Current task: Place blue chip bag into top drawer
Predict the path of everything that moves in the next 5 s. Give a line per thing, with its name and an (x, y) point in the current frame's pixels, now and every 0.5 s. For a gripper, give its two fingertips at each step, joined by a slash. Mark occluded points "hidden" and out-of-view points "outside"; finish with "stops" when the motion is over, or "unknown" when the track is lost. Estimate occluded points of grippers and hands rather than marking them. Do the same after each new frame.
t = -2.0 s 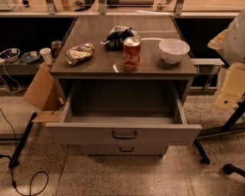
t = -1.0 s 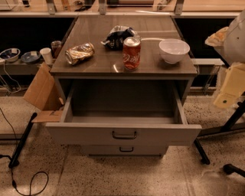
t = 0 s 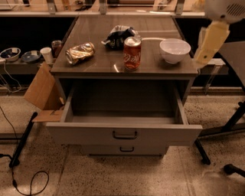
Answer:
robot gripper with yellow fingers: (197, 66)/(193, 8) (184, 57)/(187, 2) (173, 50)/(183, 0) (163, 44)/(179, 0) (153, 38)/(175, 0) (148, 36)/(174, 0) (138, 26)/(170, 0) (128, 20)/(168, 4) (118, 17)/(165, 8) (114, 16)/(162, 13) (110, 19)/(156, 17)

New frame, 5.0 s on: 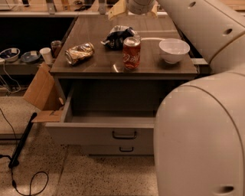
blue chip bag: (120, 38) (120, 38) (120, 38) (120, 38) (120, 38) (122, 38) (126, 37) (123, 36) (122, 35) (124, 31) (127, 25)
robot gripper with yellow fingers: (110, 19)/(156, 17) (111, 22)/(156, 21) (111, 26)/(155, 26) (111, 29)/(154, 28) (110, 31)/(151, 30) (112, 33)/(148, 32) (118, 34)/(142, 34) (125, 35)/(136, 34) (127, 34)/(134, 34) (129, 29)/(136, 29) (132, 22)/(139, 22)

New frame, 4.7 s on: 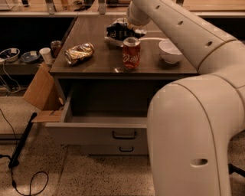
blue chip bag: (125, 29) (128, 22) (132, 16) (134, 12) (132, 10) (124, 8) (115, 12) (108, 23) (102, 40) (98, 56) (99, 61)
robot gripper with yellow fingers: (130, 27)/(137, 27) (134, 19)/(140, 19) (138, 12)/(145, 12) (141, 6)/(148, 6) (140, 3)/(147, 2) (133, 0)/(139, 0) (126, 4)/(131, 3) (119, 14)/(125, 12) (113, 33)/(118, 31) (108, 50)/(113, 47) (108, 55)/(113, 52)

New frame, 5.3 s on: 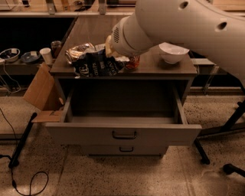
blue chip bag: (99, 61) (96, 67) (91, 77) (88, 86) (88, 91) (89, 95) (91, 98) (94, 96) (95, 93) stops
robot gripper with yellow fingers: (108, 55)/(113, 52) (106, 62)/(111, 59) (100, 72)/(105, 69) (95, 81)/(101, 78) (94, 86)/(100, 84) (94, 90)/(100, 88) (96, 93)/(101, 91) (99, 91)/(104, 90) (100, 89)/(105, 87) stops

